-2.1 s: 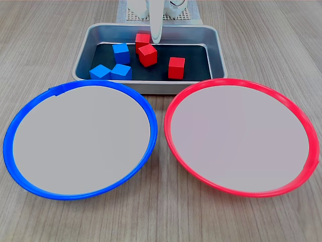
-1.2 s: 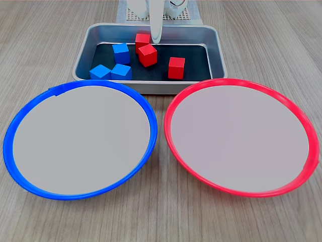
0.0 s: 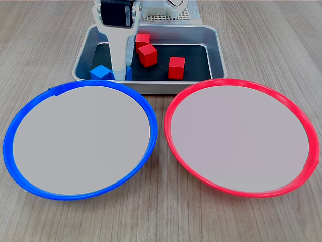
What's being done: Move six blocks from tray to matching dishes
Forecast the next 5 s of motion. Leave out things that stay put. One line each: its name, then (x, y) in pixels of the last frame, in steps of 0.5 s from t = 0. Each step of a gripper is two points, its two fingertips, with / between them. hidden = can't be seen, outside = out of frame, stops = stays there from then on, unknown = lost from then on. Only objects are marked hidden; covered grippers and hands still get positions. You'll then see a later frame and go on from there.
blue block: (121, 74) (120, 84) (115, 100) (92, 142) (88, 151) (88, 151) (85, 153) (75, 163) stops
blue block: (101, 75) (101, 75) (101, 75) (101, 75) (101, 75) (105, 66) (119, 54) (109, 144) (102, 150) stops
red block: (177, 68) (177, 68) (177, 68) (177, 68) (177, 68) (177, 68) (177, 68) (177, 68) (177, 68) (193, 93) (214, 123)
white robot gripper: (120, 81)/(128, 66) (114, 93)/(124, 77) (108, 92)/(119, 78) (109, 43)/(111, 37) (111, 68)/(96, 55) (116, 73)/(99, 62) (125, 58)/(114, 43) (117, 113)/(114, 93) (163, 62)/(164, 52) (193, 72)/(187, 62) (219, 98)/(204, 83)

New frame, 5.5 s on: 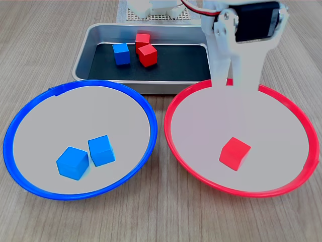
blue block: (121, 54) (121, 54) (121, 54) (121, 54) (121, 54) (121, 54) (106, 60) (91, 66) (76, 73) (82, 120) (84, 139)
red block: (235, 154) (235, 154) (235, 155) (234, 157) (231, 160) stops
red block: (147, 55) (146, 55) (145, 54) (176, 74) (253, 124) (231, 137) stops
white robot gripper: (246, 123)/(221, 105) (210, 98)/(190, 82) (174, 73)/(159, 60) (184, 78)/(166, 62) (262, 125)/(228, 101) (126, 31)/(123, 25) (105, 48)/(108, 39) (85, 66)/(93, 54) (65, 84)/(77, 69) (98, 50)/(102, 41) (120, 39)/(117, 34)

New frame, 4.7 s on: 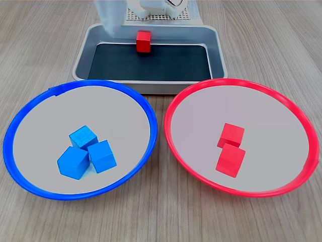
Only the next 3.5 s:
red block: (144, 42) (144, 41) (145, 40) (145, 39) (198, 87) (250, 136) stops
white robot gripper: (112, 36)/(112, 30) (126, 41)/(120, 36) (140, 46)/(129, 42) (154, 50)/(137, 47) (167, 57)/(161, 54) (179, 64)/(185, 62) (162, 41)/(162, 37) (160, 43)/(160, 39)

